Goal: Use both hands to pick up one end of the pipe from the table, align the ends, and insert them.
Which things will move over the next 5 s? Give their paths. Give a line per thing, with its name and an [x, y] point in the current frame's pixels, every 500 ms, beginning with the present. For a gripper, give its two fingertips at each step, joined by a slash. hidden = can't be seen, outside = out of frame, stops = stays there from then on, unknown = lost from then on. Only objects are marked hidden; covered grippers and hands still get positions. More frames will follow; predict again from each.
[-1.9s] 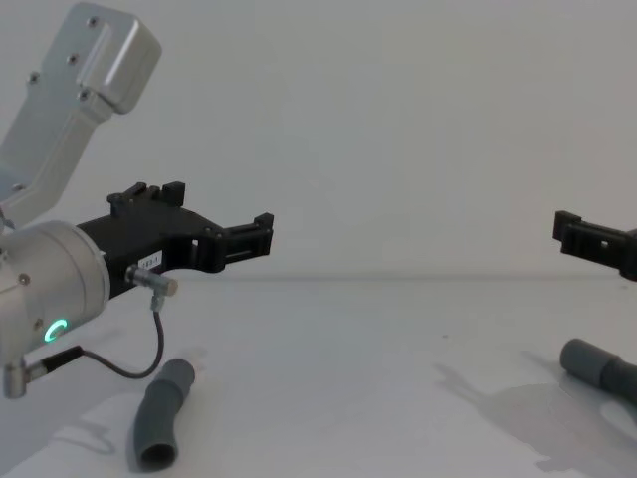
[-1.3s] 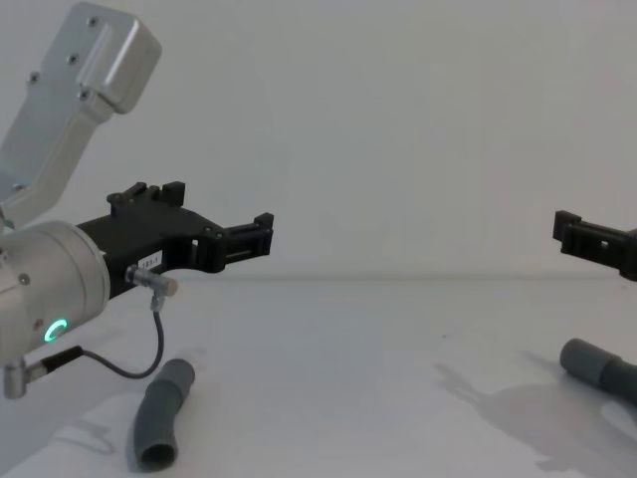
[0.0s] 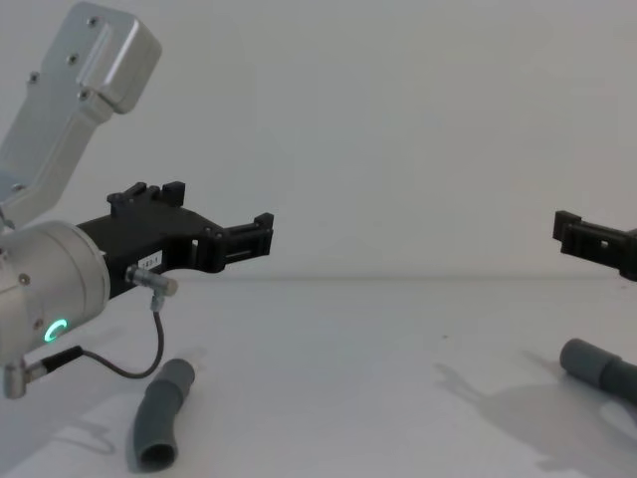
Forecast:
left gripper: [175, 194]/[265, 227] [175, 194]/[265, 227] [175, 194]/[265, 227] [175, 194]/[265, 227] [171, 217]/[261, 243] [163, 248]/[255, 268] [147, 278]/[242, 295] [133, 296]/[227, 308] [119, 313]/[211, 321] [113, 328]/[204, 334] [121, 340]/[208, 348]

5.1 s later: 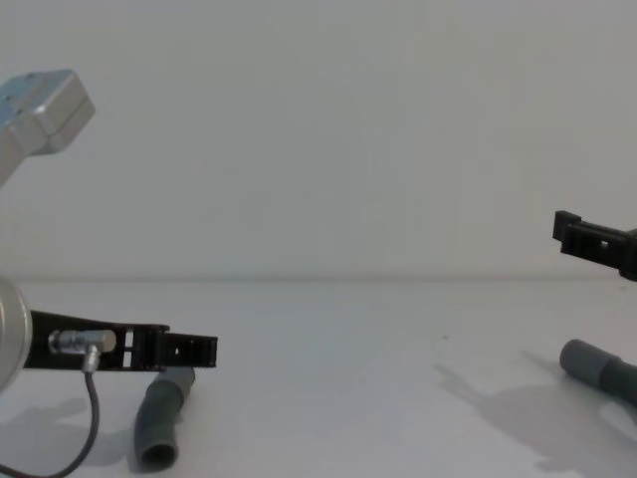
left gripper: [122, 343]/[209, 351] [121, 355]/[207, 365] [119, 363]/[205, 373] [125, 366]/[212, 374] [138, 366]/[226, 371] [148, 368]/[238, 370] [155, 372]/[244, 373] [159, 374]/[248, 375] [160, 377]/[249, 378] [162, 381]/[244, 382] [166, 386]/[235, 389]

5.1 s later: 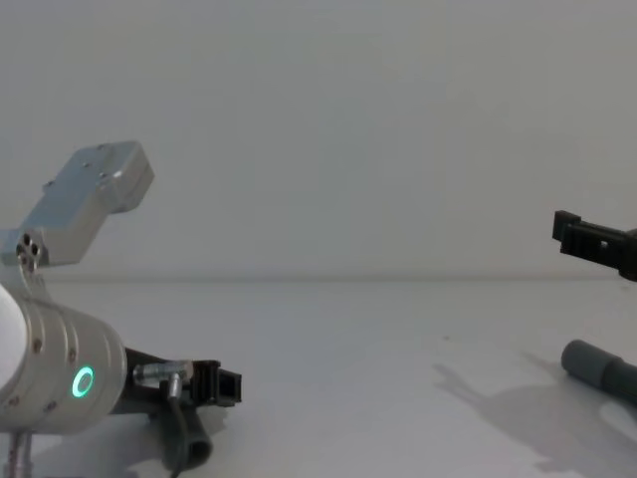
gray corrugated pipe with white connector: [177, 410] [191, 410] [190, 412] stops
left gripper: [166, 387]/[233, 390] [173, 389]/[228, 392] [181, 390]/[224, 393] stops
right gripper: [562, 225]/[635, 200] [562, 225]/[635, 200] [562, 225]/[635, 200] [562, 225]/[635, 200] [569, 219]/[635, 195] [575, 212]/[635, 190] [592, 222]/[635, 200] [621, 255]/[635, 231] [623, 292]/[635, 265] [621, 324]/[635, 295] [622, 351]/[635, 321]

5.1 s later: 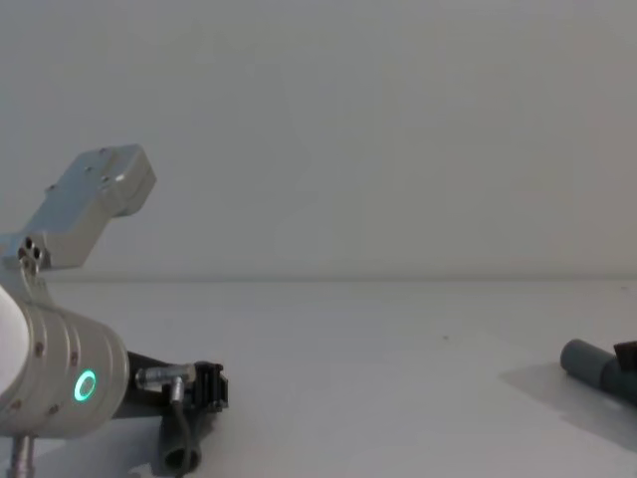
gray corrugated pipe with white connector: [187, 414] [187, 414] [187, 414] [187, 414] [187, 414] [187, 414] [187, 414] [195, 376] [209, 324] [229, 296] [262, 302]
gray corrugated pipe with gray socket: [617, 377] [617, 377] [617, 377] [617, 377] [617, 377] [617, 379] [618, 380] [620, 365] [619, 336] [619, 318] [621, 330]
left gripper: [186, 391]/[220, 394] [186, 391]/[220, 394] [186, 391]/[220, 394] [186, 391]/[220, 394] [186, 391]/[220, 394] [186, 391]/[220, 394] [186, 391]/[220, 394] [193, 358]/[227, 362] [206, 309]/[239, 314] [232, 283]/[262, 289] [271, 291]/[297, 300]
right gripper: [622, 356]/[635, 326] [617, 370]/[635, 338] [611, 383]/[635, 350] [606, 393]/[635, 359] [606, 396]/[635, 365] [619, 395]/[635, 372] [632, 390]/[635, 376] [635, 375]/[635, 363] [635, 346]/[635, 333] [635, 330]/[635, 317] outside

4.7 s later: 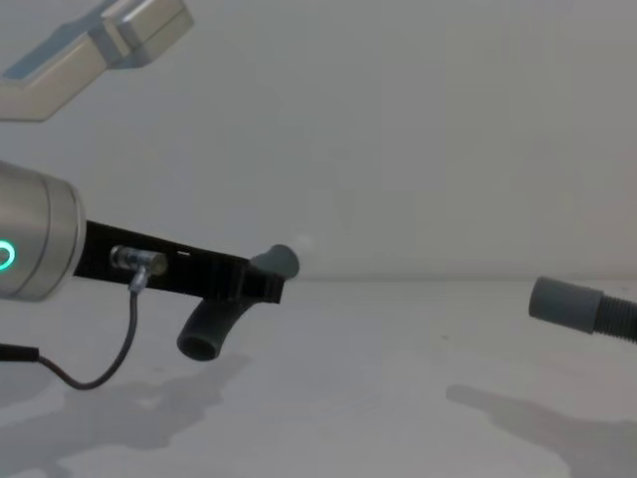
gray corrugated pipe with white connector: [239, 295] [277, 307] [320, 319] [358, 327] [370, 337] [364, 349] [361, 352] [363, 353] [373, 357] [376, 362] [366, 373]
gray corrugated pipe with gray socket: [619, 319] [622, 338] [623, 346] [622, 335] [625, 332] [630, 341] [633, 350] [634, 353] [635, 329] [635, 352] [635, 407]
left gripper: [246, 282]/[275, 289] [288, 297]/[313, 308] [339, 310]/[358, 324] [385, 316]/[397, 332] [397, 324]/[407, 342] [394, 337]/[402, 356] [393, 340]/[400, 358] [394, 341]/[402, 358] [403, 345]/[411, 363] [406, 349]/[413, 367] [399, 358]/[406, 377]

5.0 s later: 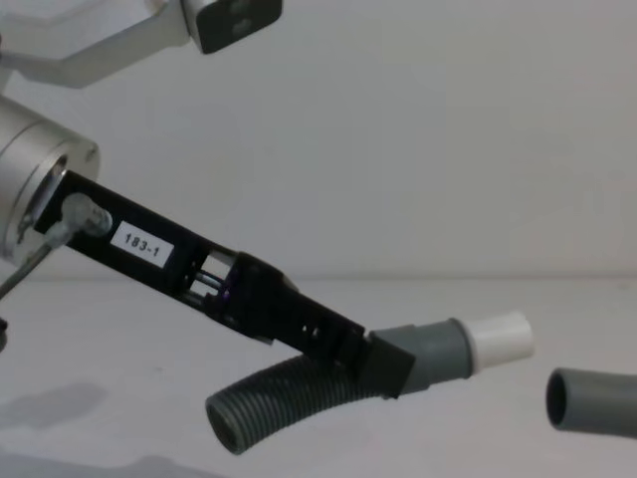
gray corrugated pipe with white connector: [366, 373] [370, 381] [373, 388] [376, 392] [380, 392] [383, 393] [387, 399] [390, 406] [392, 415] [392, 421] [391, 424]
gray corrugated pipe with gray socket: [635, 407] [635, 400] [635, 392] [635, 386] [635, 381] [635, 376] [635, 373] [635, 376] [635, 386] [635, 397] [635, 404]
left gripper: [399, 358]/[406, 377] [404, 366]/[409, 386] [408, 373]/[413, 394] [412, 376]/[416, 397] [414, 376]/[419, 397] [417, 377]/[422, 398] [420, 384]/[425, 405] [423, 391]/[426, 412] [425, 400]/[429, 423] [427, 408]/[430, 431] [426, 411]/[429, 434]

